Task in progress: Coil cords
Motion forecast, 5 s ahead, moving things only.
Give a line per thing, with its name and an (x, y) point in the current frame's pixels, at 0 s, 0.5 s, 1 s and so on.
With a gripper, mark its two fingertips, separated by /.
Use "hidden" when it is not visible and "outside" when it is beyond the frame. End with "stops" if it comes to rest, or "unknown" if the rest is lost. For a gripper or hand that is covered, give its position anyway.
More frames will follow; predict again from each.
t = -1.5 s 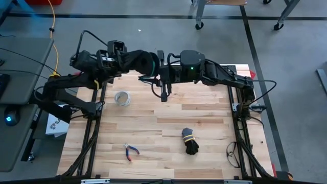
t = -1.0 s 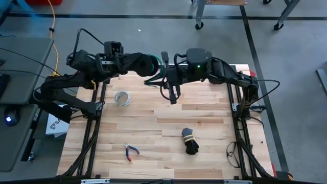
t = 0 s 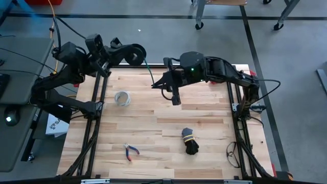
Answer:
black spool: (135, 55) (134, 57) (134, 60) (133, 62) (133, 61) (133, 61) (133, 60) (134, 60) (134, 59) (137, 58) (143, 59)
green cord: (148, 67) (147, 65) (146, 64) (145, 62) (144, 60) (143, 59) (143, 58) (144, 57) (144, 56) (145, 60) (149, 68)
robot's left gripper: (132, 45)/(132, 45) (137, 56)/(137, 56) (127, 60)/(127, 60) (132, 60)/(132, 60) (131, 58)/(131, 58) (129, 56)/(129, 56) (131, 56)/(131, 56) (132, 56)/(132, 56) (132, 56)/(132, 56) (128, 45)/(128, 45) (138, 43)/(138, 43)
robot's right gripper: (152, 89)/(152, 88) (153, 83)/(153, 76) (153, 80)/(154, 73) (152, 74)/(152, 67) (152, 70)/(153, 65) (152, 70)/(153, 65) (152, 70)/(152, 65) (153, 71)/(153, 66) (153, 70)/(153, 66) (149, 71)/(149, 71) (135, 77)/(135, 77)

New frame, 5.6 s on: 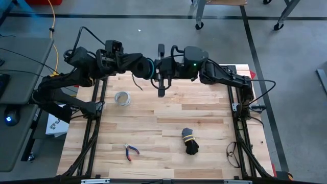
black spool: (144, 68) (145, 67) (146, 60) (147, 62) (147, 65) (149, 81) (138, 77) (138, 70) (131, 59) (128, 55) (131, 55)
green cord: (145, 75) (144, 74) (146, 72) (144, 72) (142, 71) (162, 80) (157, 86) (154, 73) (152, 69) (149, 62) (150, 64)
robot's left gripper: (142, 56)/(142, 56) (143, 55)/(143, 55) (140, 46)/(140, 46) (144, 49)/(144, 49) (146, 59)/(146, 59) (148, 69)/(148, 69) (139, 71)/(139, 71) (137, 65)/(137, 65) (131, 54)/(131, 54) (127, 52)/(127, 52) (127, 50)/(127, 50)
robot's right gripper: (136, 70)/(136, 70) (139, 70)/(139, 70) (139, 75)/(139, 75) (137, 72)/(137, 72) (137, 69)/(137, 69) (142, 57)/(142, 57) (167, 54)/(167, 52) (166, 76)/(166, 69) (153, 82)/(153, 75) (153, 77)/(154, 72) (153, 75)/(153, 75)

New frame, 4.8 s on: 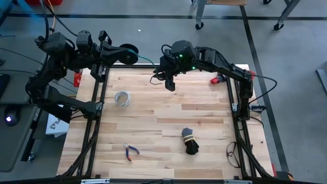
black spool: (128, 54) (136, 57) (128, 51) (124, 49) (124, 50) (125, 48) (125, 47) (127, 47) (129, 47) (128, 46) (136, 49)
robot's left gripper: (127, 50)/(127, 50) (134, 49)/(134, 49) (125, 41)/(125, 41) (124, 47)/(124, 47) (123, 45)/(123, 45) (123, 43)/(123, 43) (122, 42)/(122, 42) (125, 42)/(125, 42) (126, 41)/(126, 41) (125, 41)/(125, 41) (132, 39)/(132, 39)
robot's right gripper: (154, 77)/(154, 73) (141, 77)/(141, 77) (145, 82)/(145, 82) (153, 83)/(153, 76) (151, 70)/(152, 64) (151, 75)/(151, 68) (150, 70)/(151, 65) (150, 74)/(150, 69) (150, 73)/(150, 67) (150, 73)/(150, 70) (139, 77)/(139, 77)

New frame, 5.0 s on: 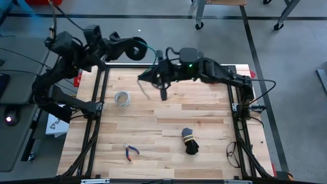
black spool: (136, 49) (136, 48) (131, 51) (130, 52) (131, 51) (131, 50) (131, 50) (134, 45) (148, 45) (145, 53) (145, 56)
robot's left gripper: (132, 39)/(132, 39) (134, 38)/(134, 38) (127, 46)/(127, 46) (130, 48)/(130, 48) (128, 45)/(128, 45) (128, 45)/(128, 45) (128, 45)/(128, 45) (132, 41)/(132, 41) (144, 33)/(144, 33) (143, 42)/(143, 42) (141, 42)/(141, 42)
robot's right gripper: (139, 77)/(139, 77) (136, 85)/(136, 85) (147, 84)/(147, 77) (149, 76)/(149, 69) (149, 78)/(149, 72) (149, 76)/(149, 71) (149, 76)/(149, 71) (146, 71)/(146, 71) (136, 74)/(136, 74) (138, 68)/(138, 68) (138, 76)/(138, 76)

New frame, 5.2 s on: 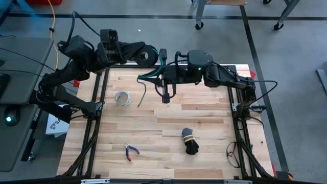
black spool: (146, 56) (136, 58) (137, 64) (148, 62) (153, 62) (154, 62) (156, 61) (157, 61) (158, 59) (148, 51) (135, 38)
green cord: (152, 74) (151, 79) (152, 74) (162, 79) (161, 80) (163, 83) (165, 85) (167, 86) (167, 84) (160, 69) (154, 63)
robot's left gripper: (143, 43)/(143, 43) (135, 49)/(135, 49) (138, 64)/(138, 64) (149, 63)/(149, 63) (155, 64)/(155, 64) (149, 61)/(149, 63) (144, 58)/(144, 65) (153, 61)/(153, 69) (153, 65)/(153, 65) (141, 55)/(141, 56) (132, 43)/(132, 43)
robot's right gripper: (139, 78)/(139, 78) (145, 88)/(145, 83) (163, 76)/(164, 70) (159, 71)/(159, 64) (156, 70)/(157, 64) (162, 61)/(162, 61) (163, 62)/(163, 62) (161, 64)/(161, 64) (161, 63)/(161, 63) (174, 65)/(176, 57) (162, 73)/(163, 65)

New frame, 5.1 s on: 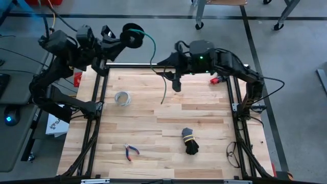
black spool: (132, 36) (136, 38) (133, 35) (133, 35) (134, 35) (135, 34) (137, 34) (136, 31) (139, 31) (143, 38) (144, 38)
green cord: (153, 62) (152, 56) (152, 57) (151, 57) (151, 58) (153, 61) (153, 60) (151, 60) (144, 72) (150, 71) (152, 73)
robot's left gripper: (130, 42)/(130, 42) (132, 43)/(132, 43) (129, 41)/(129, 41) (128, 40)/(128, 40) (129, 40)/(129, 40) (129, 40)/(129, 40) (133, 39)/(133, 39) (131, 37)/(131, 37) (134, 34)/(134, 34) (139, 42)/(139, 42) (137, 41)/(137, 41)
robot's right gripper: (157, 73)/(158, 65) (151, 66)/(151, 58) (149, 64)/(149, 56) (152, 60)/(153, 51) (152, 57)/(153, 49) (152, 56)/(152, 52) (152, 58)/(152, 54) (152, 58)/(152, 55) (140, 71)/(140, 71) (143, 68)/(143, 68) (149, 67)/(149, 61)

